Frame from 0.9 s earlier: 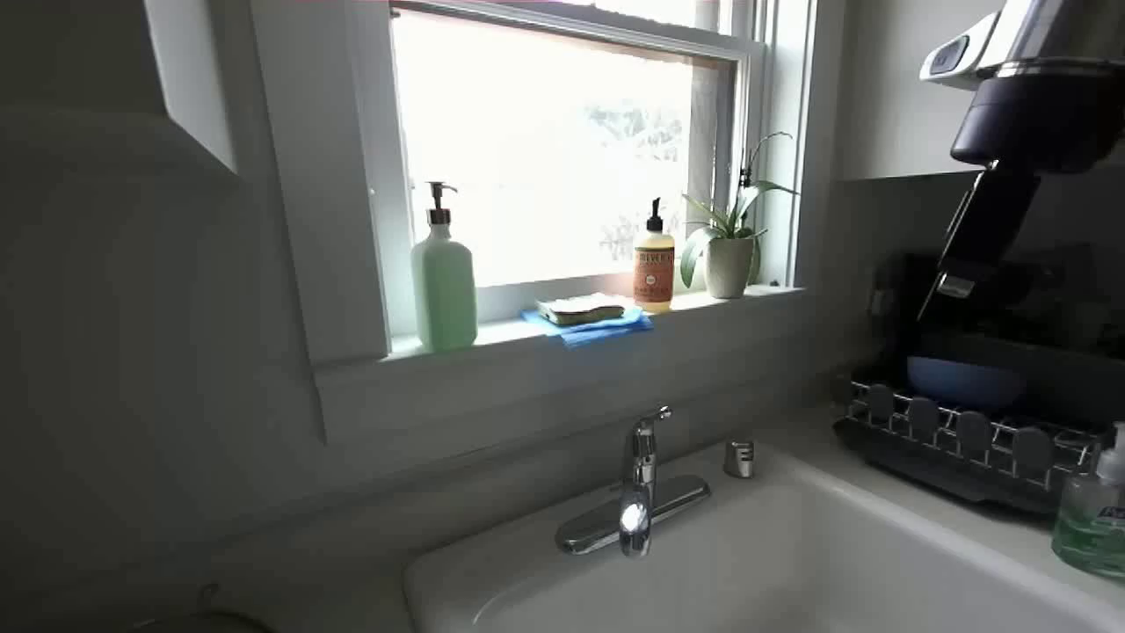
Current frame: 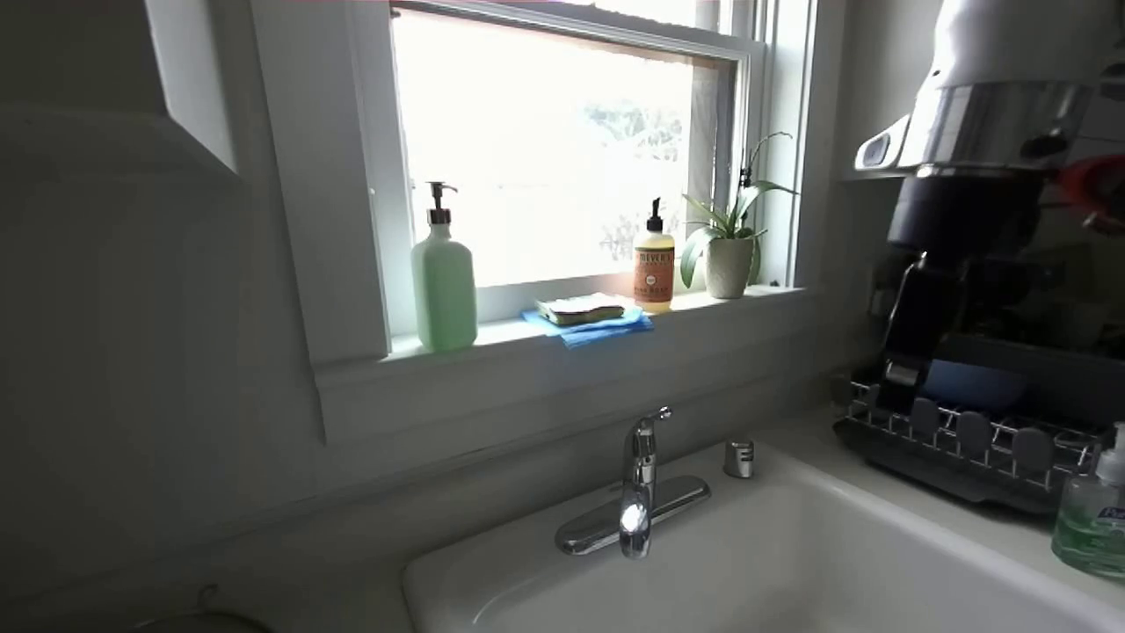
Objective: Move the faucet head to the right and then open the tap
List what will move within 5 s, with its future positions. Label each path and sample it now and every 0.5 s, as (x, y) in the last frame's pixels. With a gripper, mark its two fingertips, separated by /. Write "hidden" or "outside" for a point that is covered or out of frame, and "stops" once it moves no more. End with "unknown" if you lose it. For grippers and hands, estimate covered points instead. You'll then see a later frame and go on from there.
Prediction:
chrome faucet spout: (635, 520) (635, 520) (635, 520) (635, 520) (638, 521) (649, 522) (677, 520) (712, 512) (735, 498) (744, 483) (754, 467)
gripper: (910, 378)/(894, 406) (797, 447)/(749, 474) (700, 457)/(632, 470) (672, 486)/(594, 492) (701, 503)/(616, 507) (718, 507)/(630, 513) (754, 514)/(667, 531) (775, 495)/(711, 530) (789, 478)/(753, 520) (803, 458)/(787, 501) (811, 441)/(803, 479)

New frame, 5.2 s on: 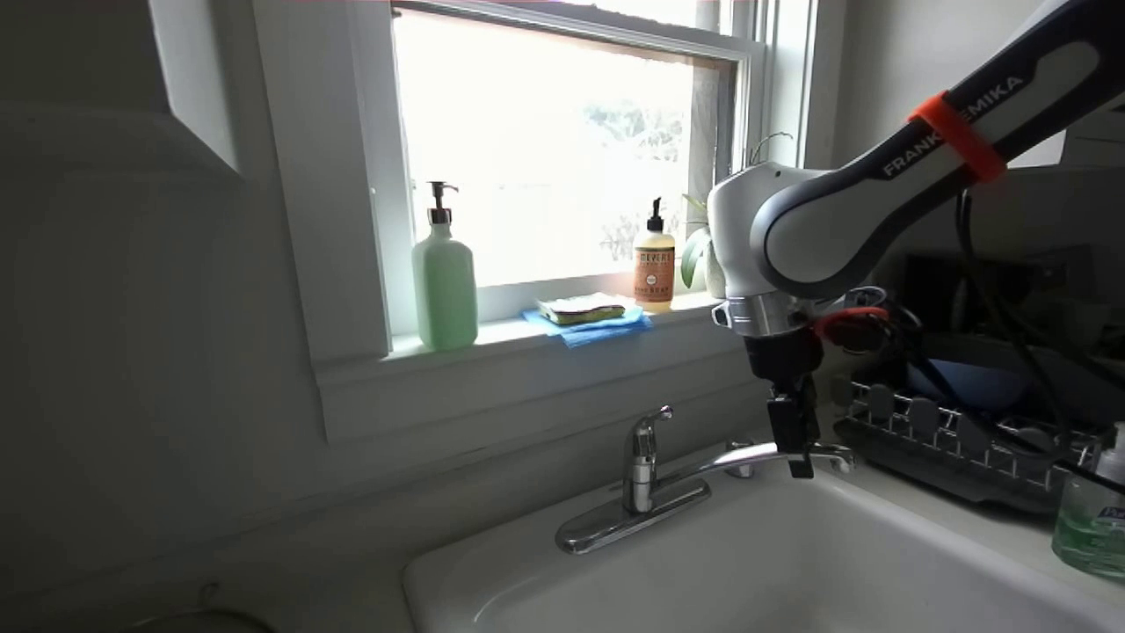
gripper: (812, 439)/(805, 476) (803, 420)/(795, 456) (760, 420)/(734, 452) (698, 451)/(681, 463) (678, 440)/(678, 440) (676, 430)/(675, 430) (669, 424)/(669, 425) (664, 412)/(664, 412) (665, 414)/(664, 414) (701, 423)/(698, 424) (787, 383)/(761, 403)

